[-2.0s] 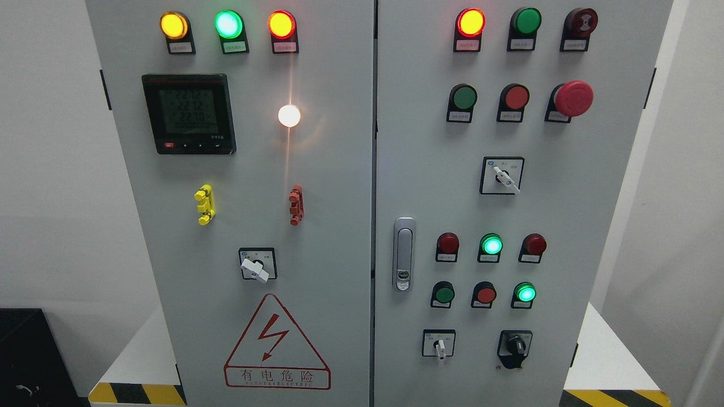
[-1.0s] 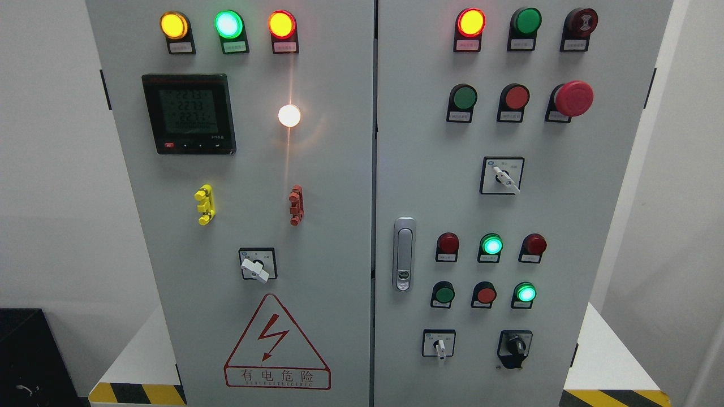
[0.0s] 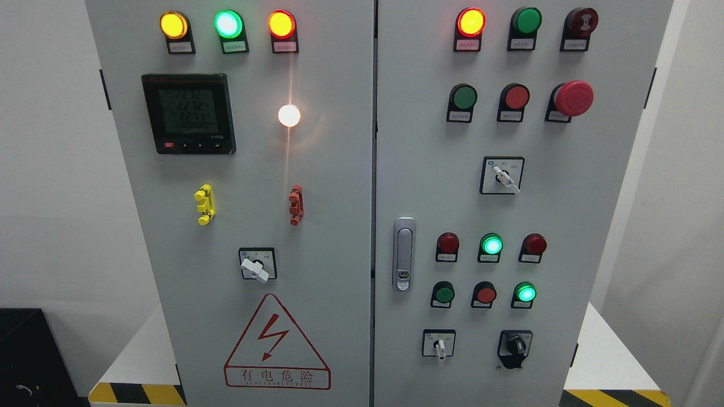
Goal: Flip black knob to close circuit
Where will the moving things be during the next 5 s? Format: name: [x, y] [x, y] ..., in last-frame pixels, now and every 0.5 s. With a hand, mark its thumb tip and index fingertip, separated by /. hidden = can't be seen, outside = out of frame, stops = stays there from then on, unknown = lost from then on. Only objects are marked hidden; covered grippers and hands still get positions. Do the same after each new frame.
right robot hand: outside outside outside outside outside outside outside outside [477, 401]/[520, 404] [483, 385]/[524, 401] [488, 373]/[529, 397]

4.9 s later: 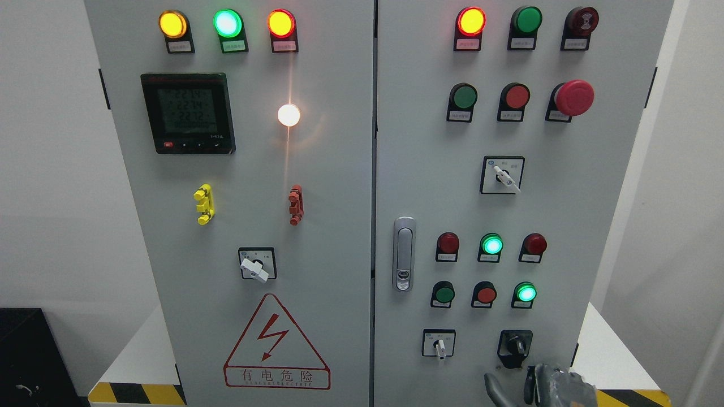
right robot hand: [488, 374]/[528, 398] [492, 366]/[533, 392] [496, 360]/[537, 386] [499, 359]/[540, 385] [503, 359]/[544, 385] [508, 362]/[550, 387] [513, 362]/[555, 386] [519, 363]/[560, 385] stops

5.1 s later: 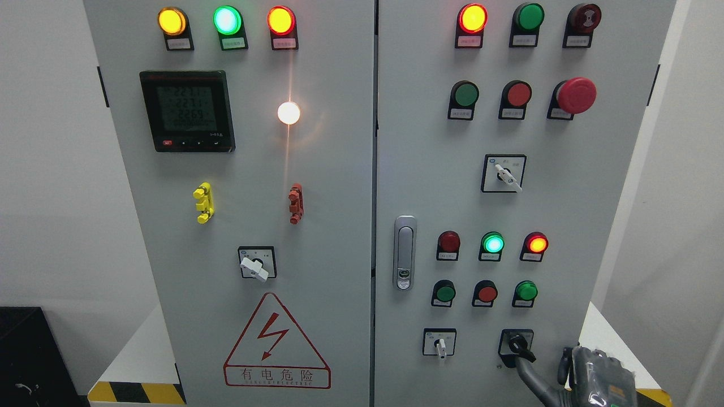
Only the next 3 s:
right robot hand: [520, 360]/[561, 382] [512, 359]/[552, 383] [500, 369]/[539, 391] [499, 387]/[530, 399] [506, 402]/[527, 398] [508, 406]/[516, 392] [511, 406]/[515, 391]

